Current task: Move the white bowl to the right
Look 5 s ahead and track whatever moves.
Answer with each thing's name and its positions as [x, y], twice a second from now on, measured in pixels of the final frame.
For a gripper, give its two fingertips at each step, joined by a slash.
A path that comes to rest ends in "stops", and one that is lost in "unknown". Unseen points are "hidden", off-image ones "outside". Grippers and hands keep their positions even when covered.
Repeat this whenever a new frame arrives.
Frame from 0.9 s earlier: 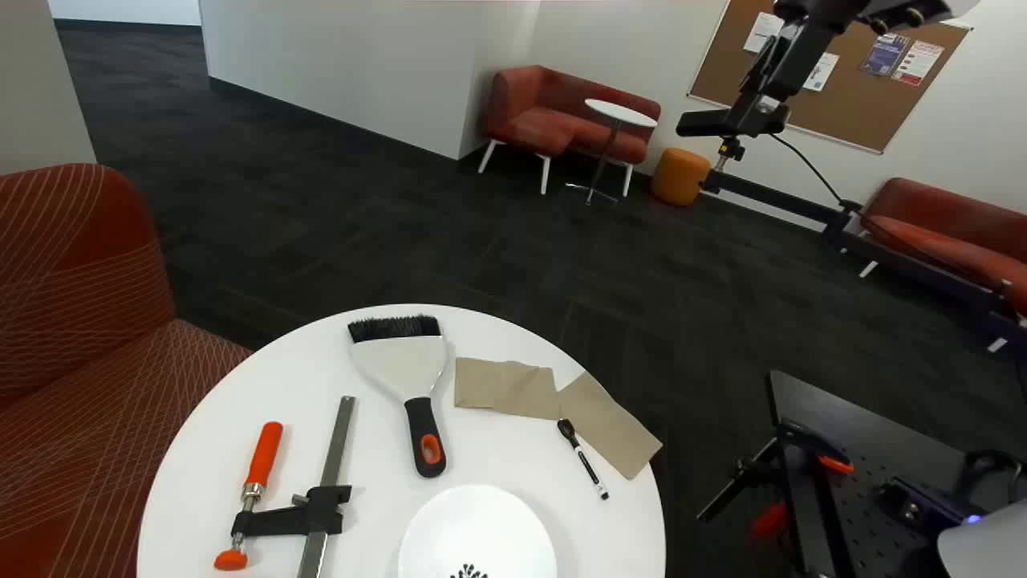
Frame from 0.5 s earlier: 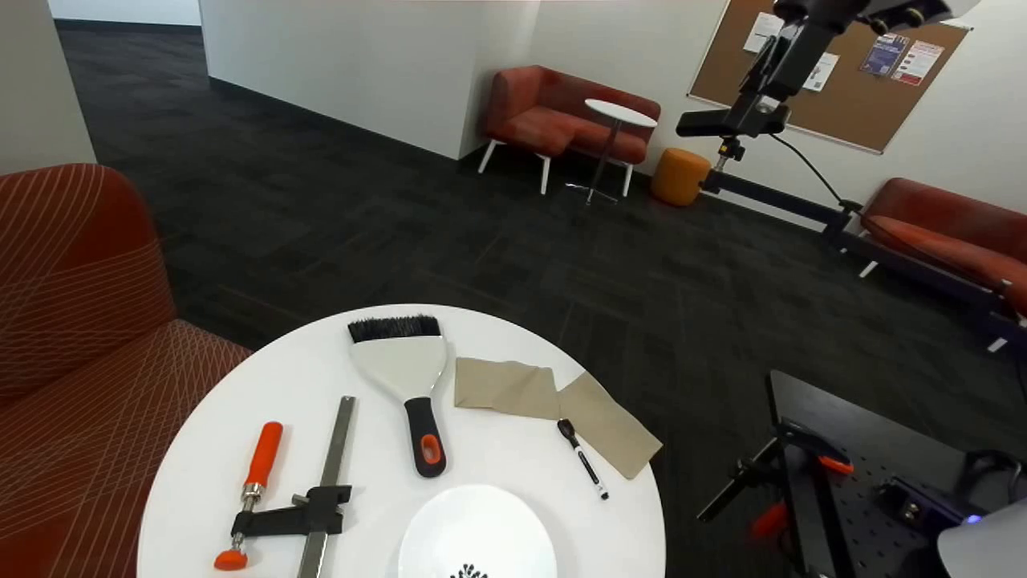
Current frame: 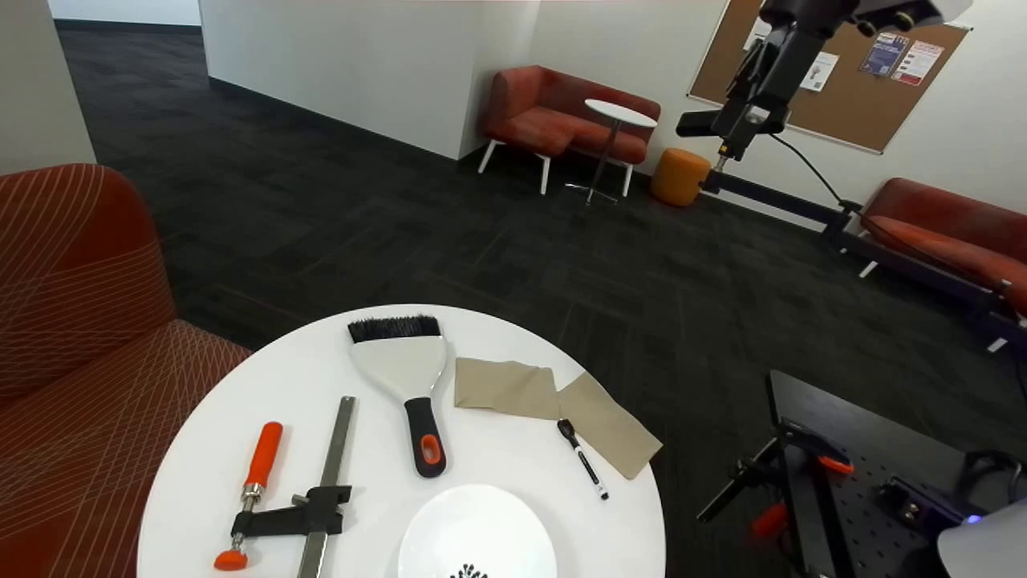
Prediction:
gripper: [716, 133]/[733, 144] [679, 176]/[699, 193] [634, 229]/[640, 253] [623, 254]/[628, 281] [621, 266]/[625, 294] [591, 346]/[590, 386] [549, 407]/[546, 459] [521, 431]/[516, 485] [501, 444]/[495, 497] [491, 459]/[482, 511] [485, 476]/[474, 526]

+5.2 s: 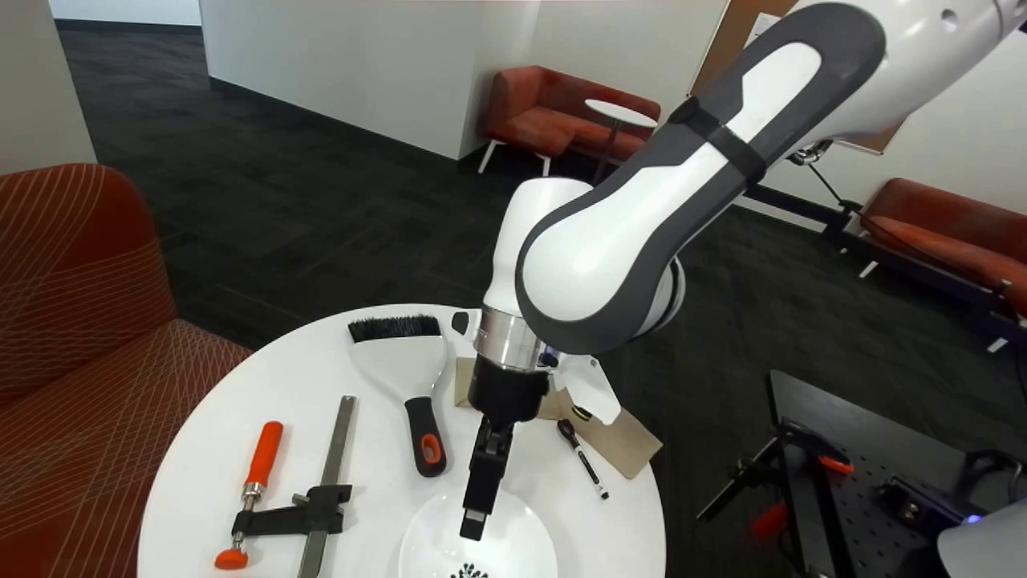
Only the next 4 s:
white bowl: [477, 552] [475, 555] [467, 518] [475, 437] [481, 410] [485, 402] [478, 407] stops
gripper: [481, 488]/[472, 532] [474, 507]/[471, 522] [477, 475]/[476, 478] [490, 393]/[488, 396] [505, 366]/[503, 368] [503, 371]/[502, 374] [496, 374]/[492, 378] [509, 348]/[492, 367] [547, 314]/[527, 341]

